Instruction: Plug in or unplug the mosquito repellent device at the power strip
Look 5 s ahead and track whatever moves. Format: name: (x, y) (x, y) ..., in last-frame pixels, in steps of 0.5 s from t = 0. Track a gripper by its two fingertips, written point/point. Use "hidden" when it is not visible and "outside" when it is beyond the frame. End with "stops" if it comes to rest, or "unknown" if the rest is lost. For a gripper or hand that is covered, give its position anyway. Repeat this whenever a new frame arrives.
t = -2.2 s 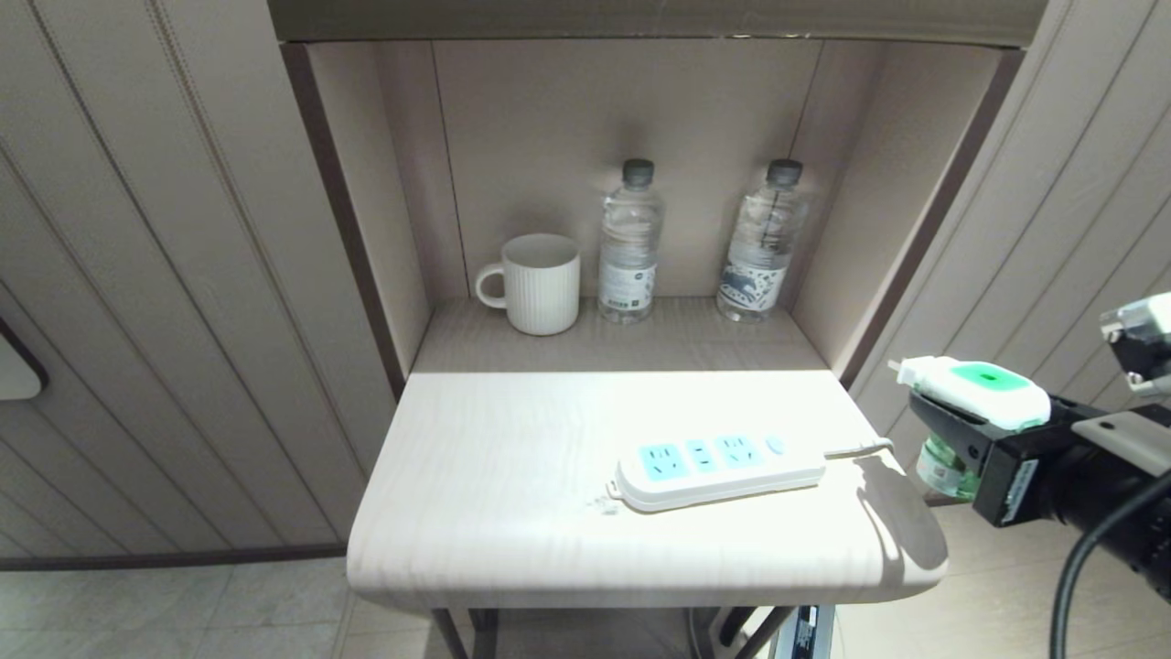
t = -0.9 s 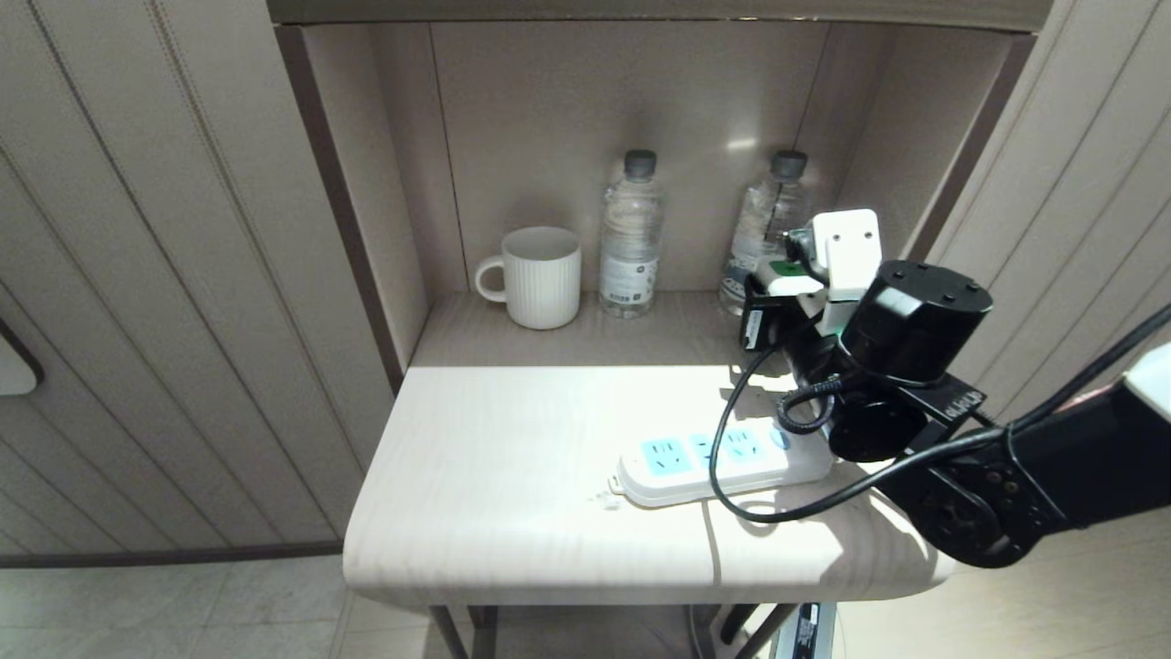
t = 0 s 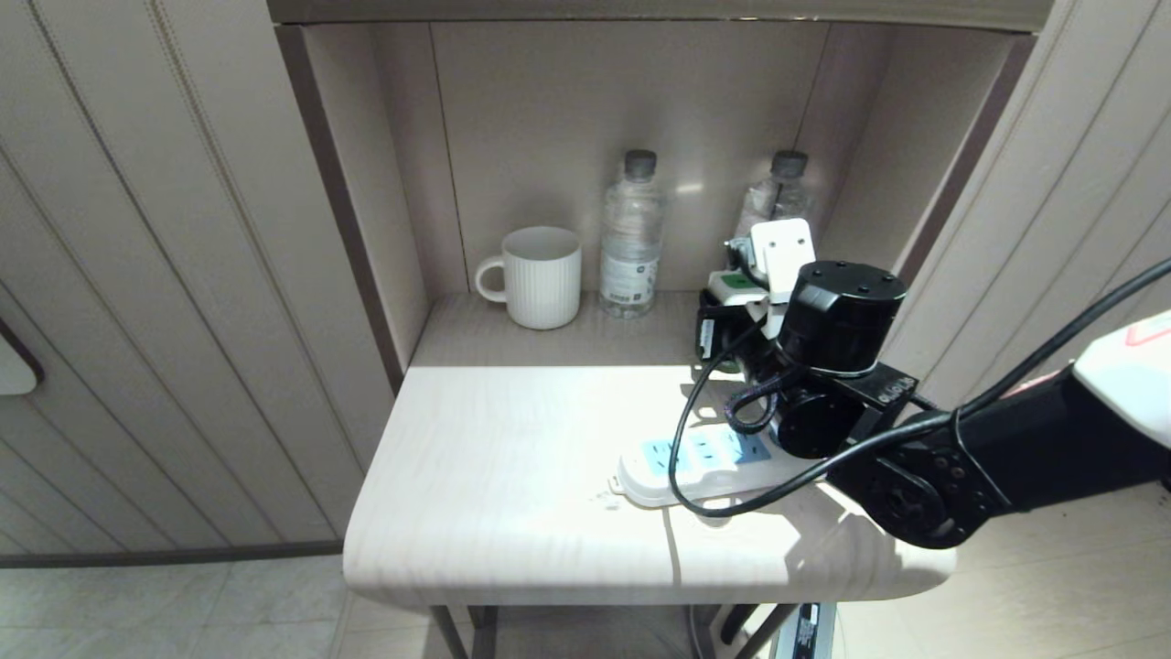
robot's right gripper: (703, 294)/(753, 289) (691, 295)/(740, 292) (688, 292)/(746, 290) (689, 275)/(774, 274) (706, 255)/(823, 246) (921, 289)/(993, 280) outside outside outside outside outside

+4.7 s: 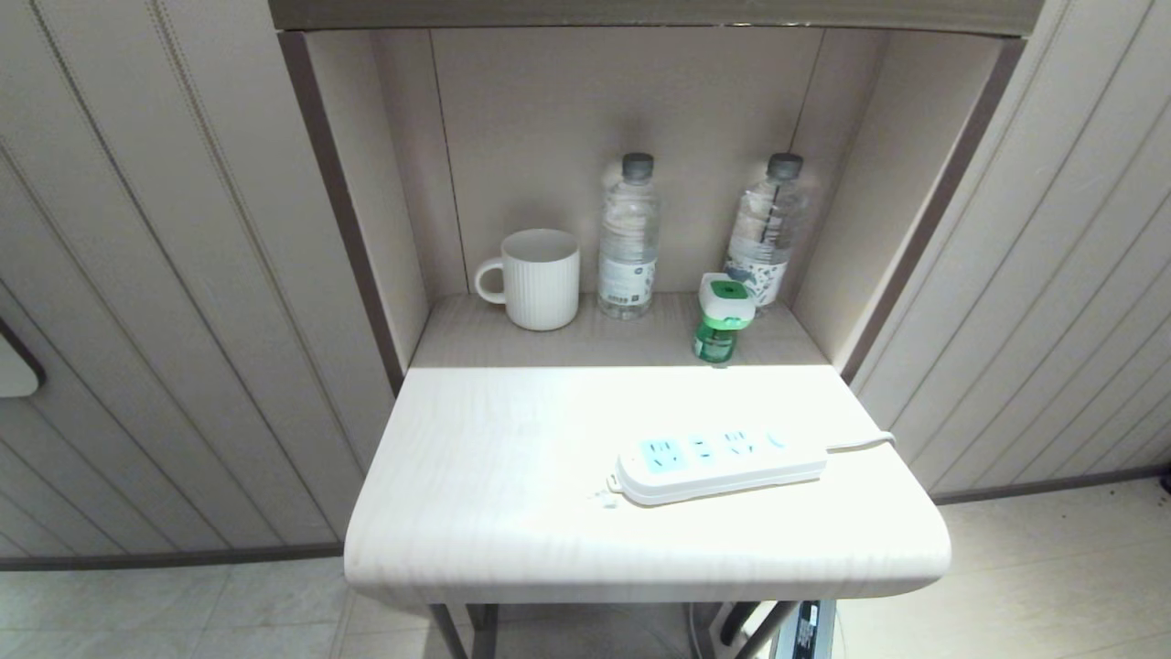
robot's right gripper: outside outside outside outside (1011, 404)/(1013, 402) (782, 302)/(787, 301) (743, 274)/(819, 273) (718, 293)/(809, 290) (688, 289)/(783, 286) (687, 270)/(782, 266) (676, 267)/(769, 263)

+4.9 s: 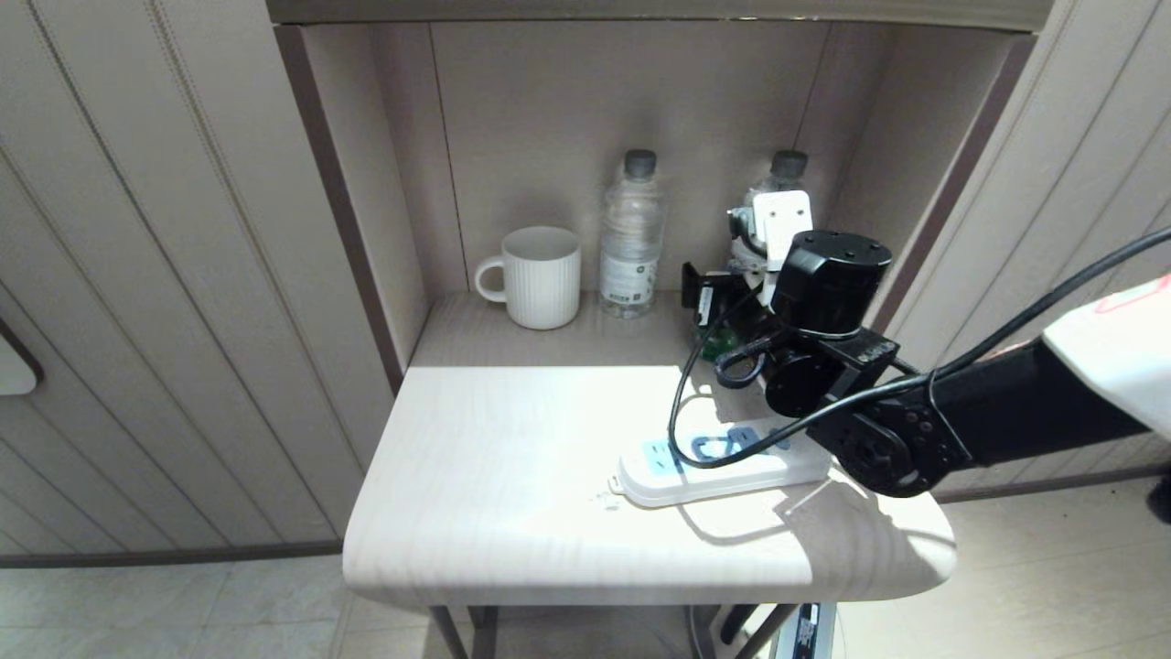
white and green mosquito repellent device: (723, 317) (721, 312) (721, 309) (721, 309) (721, 309) (721, 309) (721, 308) (722, 306) (767, 317) (822, 330) (947, 433)
robot's right gripper: (681, 266)/(775, 263) (669, 269)/(760, 264) (678, 265)/(770, 260) (680, 264)/(775, 258) (675, 268)/(768, 260) (672, 267)/(763, 260) (688, 267)/(747, 261) (692, 266)/(742, 261) (723, 236)/(778, 231) (743, 255)/(811, 245) (861, 347)/(936, 330)

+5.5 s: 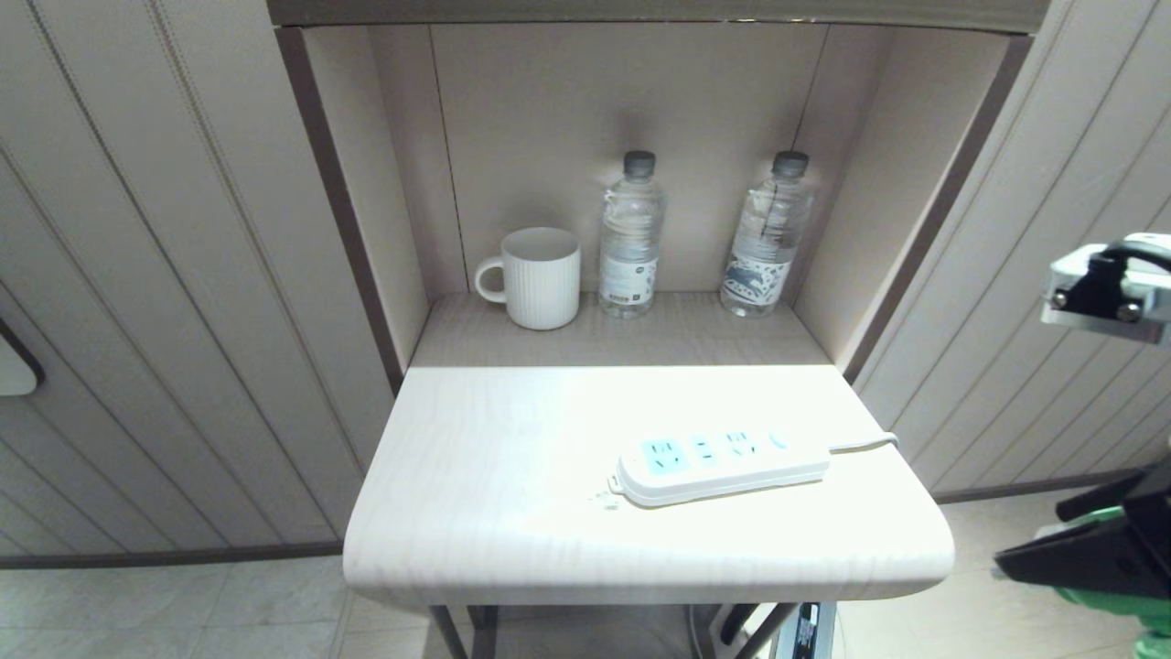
white and green mosquito repellent device: (1120, 589) (1099, 604) (1069, 600) (1007, 594) (966, 557) (927, 519) (875, 486) (791, 471) (768, 459) (731, 477) (706, 508)
white power strip: (723, 461) (722, 464) (706, 503) (691, 543) (687, 555) (684, 564) stops
robot's right gripper: (1014, 576)/(1072, 524) (986, 587)/(1044, 534) (944, 581)/(1003, 530) (884, 559)/(944, 515) (854, 541)/(914, 502) (829, 495)/(876, 454) (785, 498)/(815, 454) (715, 482)/(729, 433) (714, 488)/(705, 434) (696, 517)/(674, 466) (676, 557)/(652, 507)

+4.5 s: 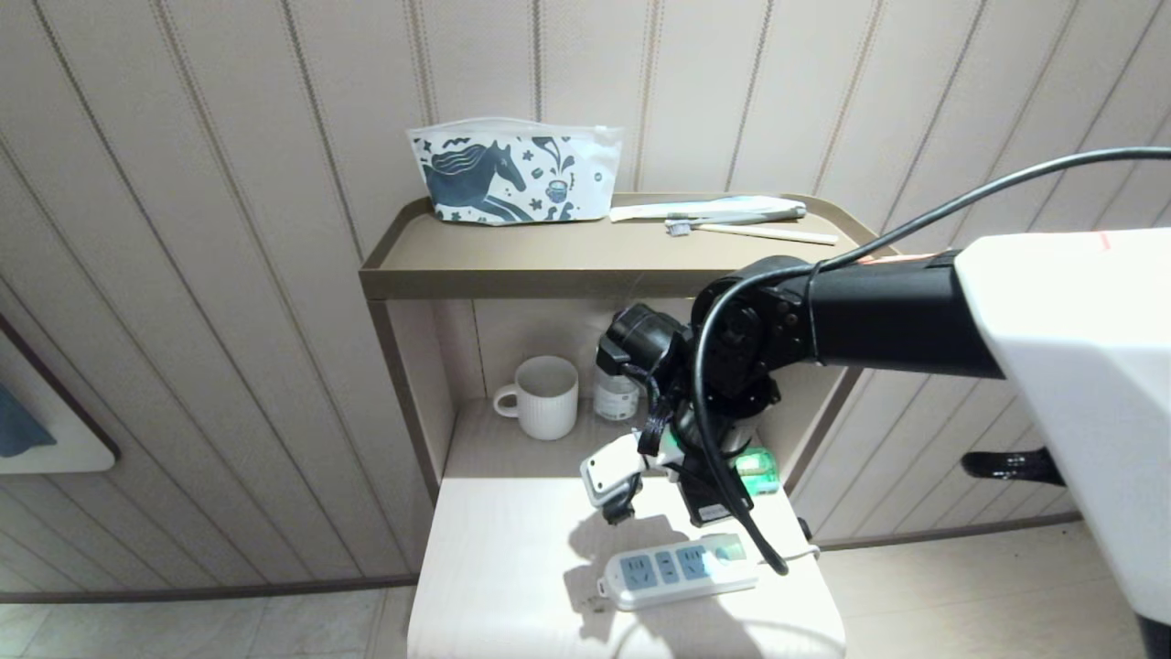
white and green mosquito repellent device: (728, 478) (706, 509) (704, 527) (698, 533) stops
robot's right gripper: (694, 520)/(671, 469) (677, 559)/(653, 509) (678, 582)/(653, 532) (676, 590)/(647, 541) (671, 588)/(643, 540) (676, 591)/(648, 543) (685, 601)/(655, 553) (670, 598)/(643, 550) (662, 595)/(635, 546) (668, 592)/(641, 543) (680, 599)/(651, 549)

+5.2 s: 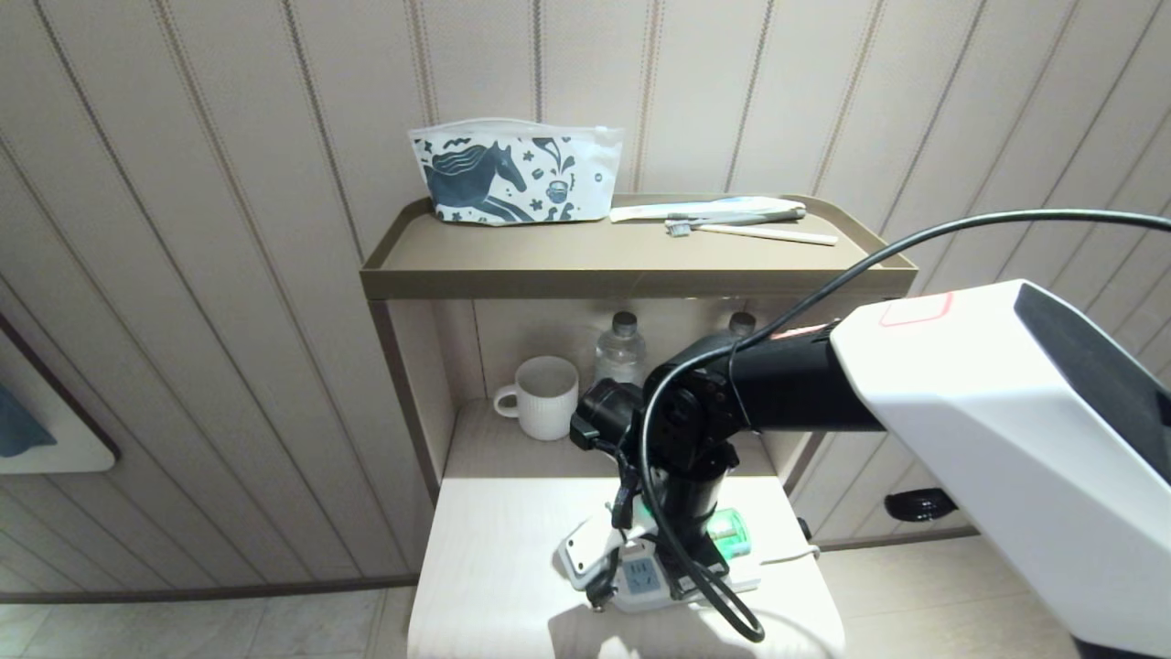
white and green mosquito repellent device: (703, 538) (694, 539) (699, 546) (694, 552) (689, 558) (699, 557) (704, 558) (710, 552) (714, 554) (718, 557) (723, 560)
robot's right gripper: (675, 597)/(647, 546) (667, 594)/(640, 544) (674, 602)/(647, 552) (665, 609)/(639, 559) (653, 603)/(632, 552) (666, 596)/(647, 544) (659, 595)/(644, 543) (660, 586)/(647, 533) (657, 576)/(644, 523) (668, 590)/(652, 537) (681, 585)/(663, 532)

